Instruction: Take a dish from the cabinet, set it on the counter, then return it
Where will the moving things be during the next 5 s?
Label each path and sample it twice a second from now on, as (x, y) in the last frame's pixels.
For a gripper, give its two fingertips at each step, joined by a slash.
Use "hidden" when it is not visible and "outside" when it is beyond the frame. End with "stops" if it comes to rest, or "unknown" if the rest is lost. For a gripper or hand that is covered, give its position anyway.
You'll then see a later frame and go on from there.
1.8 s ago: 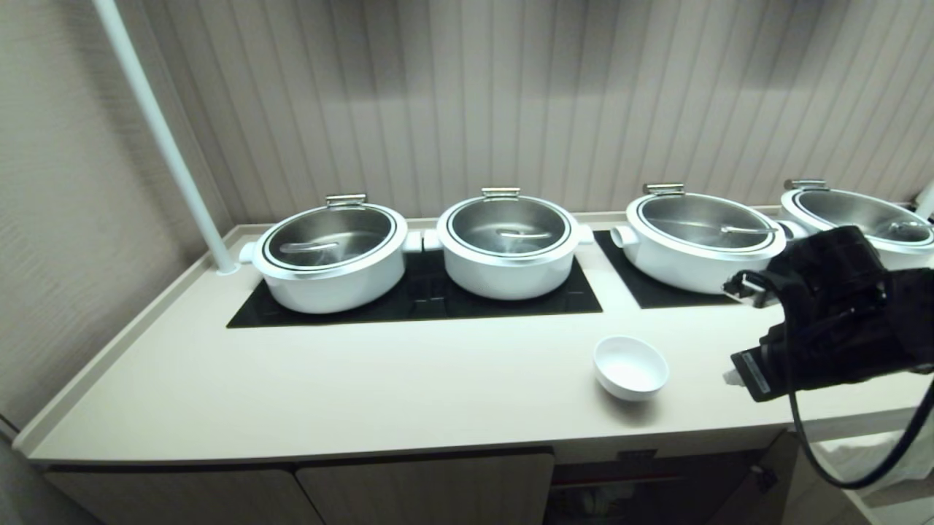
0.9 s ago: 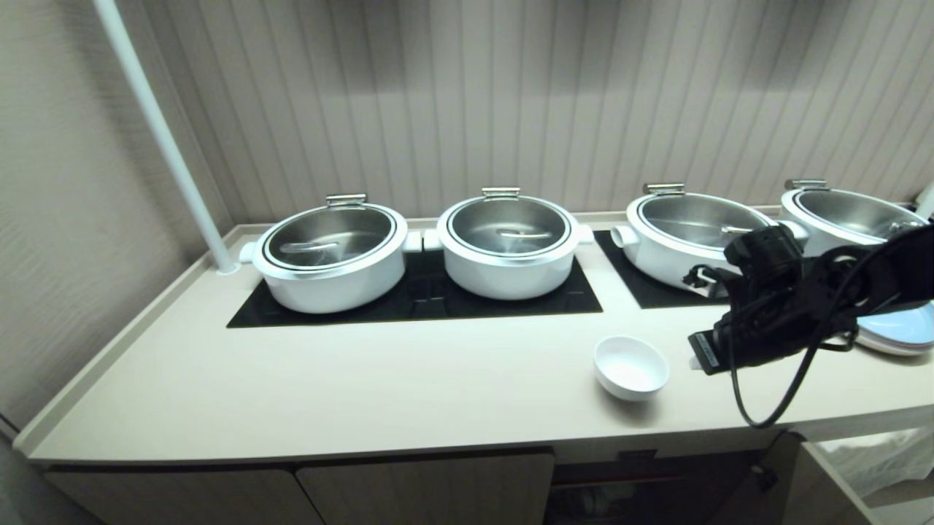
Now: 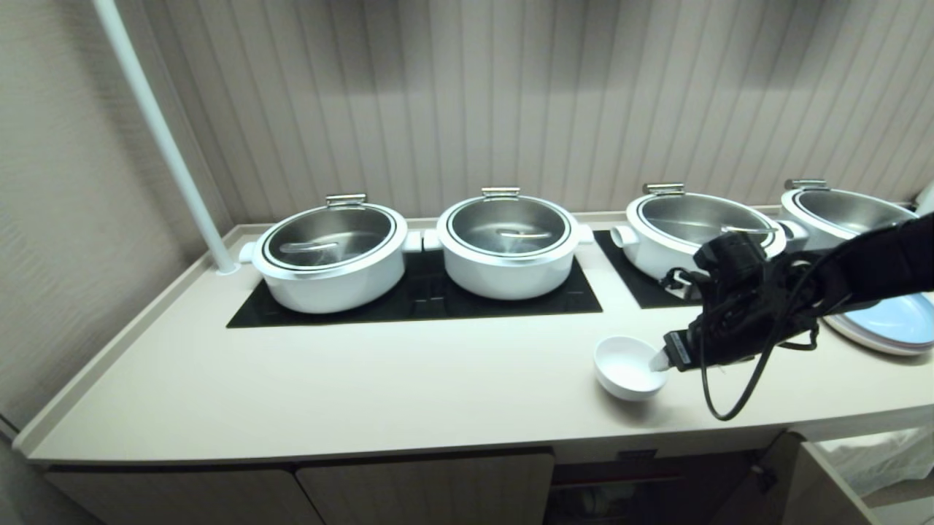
robot's right gripper: (654, 370)/(692, 363) (642, 368)/(690, 360) (636, 370)/(686, 362) (633, 378)/(684, 370) (629, 378)/(680, 369) (628, 378)/(679, 369) (628, 378)/(679, 369) (632, 378)/(675, 370) (650, 370)/(655, 370) stops

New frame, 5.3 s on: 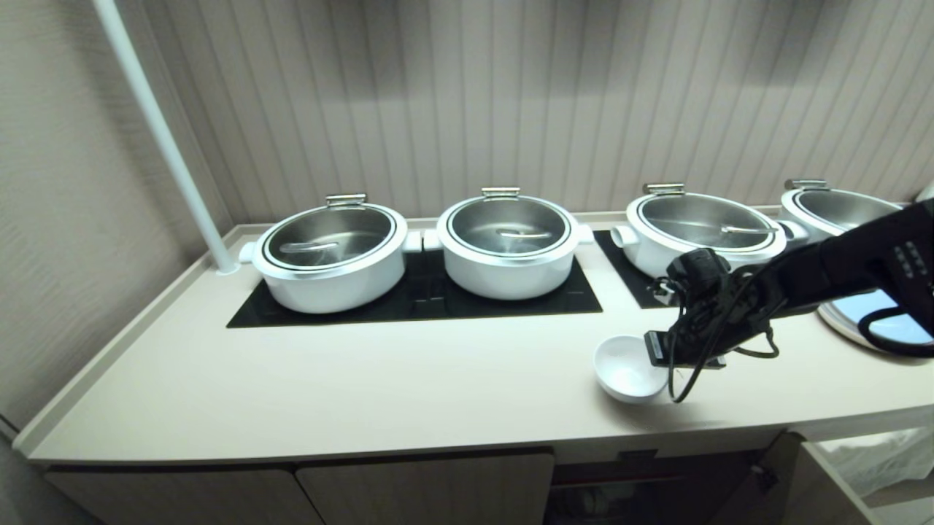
white bowl: (632, 369) (634, 368) (644, 376) (656, 391) (687, 430) (723, 475) (750, 522) (768, 524) hidden hidden (753, 524)
robot's right gripper: (653, 368)/(659, 368) (656, 369)/(661, 369) (668, 381)/(674, 382) (681, 395)/(687, 396) (714, 432)/(721, 433) (750, 473)/(758, 474) outside outside outside outside outside

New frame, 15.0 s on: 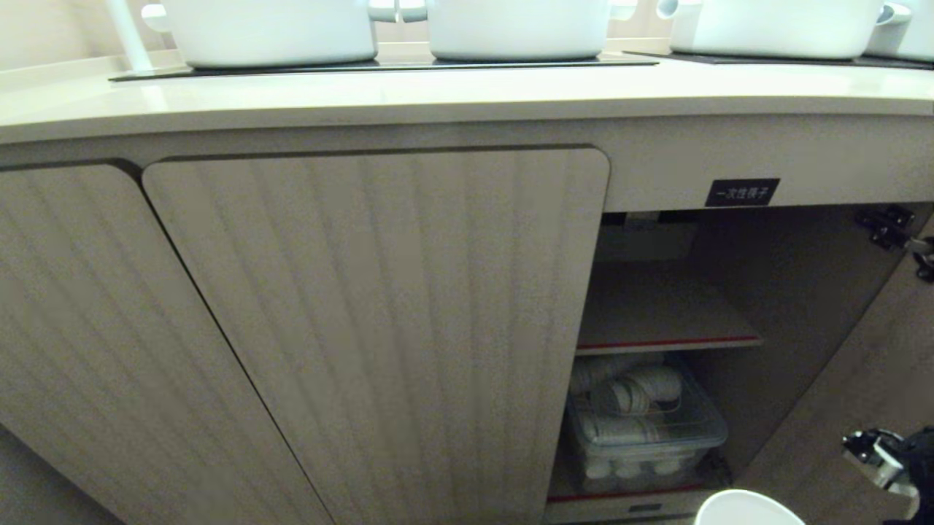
white bowl: (752, 524) (750, 510) (749, 481) (741, 463) (721, 437) (695, 398) (676, 376) (663, 360) (656, 351) (651, 344) (646, 339)
robot's right gripper: outside outside (783, 502)/(792, 506) (775, 477)/(784, 481) (749, 445)/(757, 448) (721, 408)/(728, 411) (701, 390)/(707, 393) (690, 371)/(696, 373) (683, 358)/(689, 360) (679, 361)/(685, 364) (674, 350)/(679, 353)

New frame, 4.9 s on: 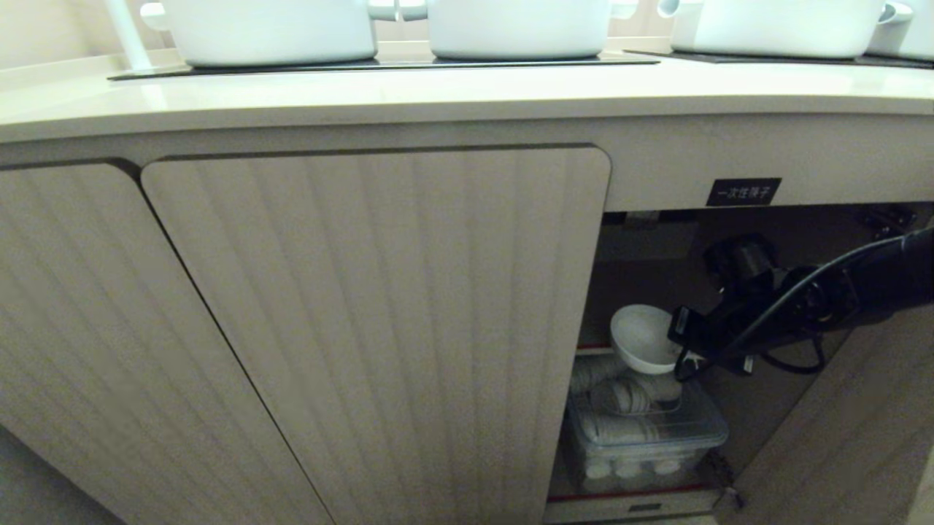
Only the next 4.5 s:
white bowl: (647, 340) (643, 335) (640, 330) (636, 325) (632, 318) (627, 308) (630, 304) stops
robot's right gripper: (675, 351)/(680, 354) (672, 346)/(677, 349) (666, 343)/(672, 346) (663, 340)/(669, 343) (657, 334)/(662, 337) (650, 322)/(655, 325) (652, 316)/(657, 320) stops

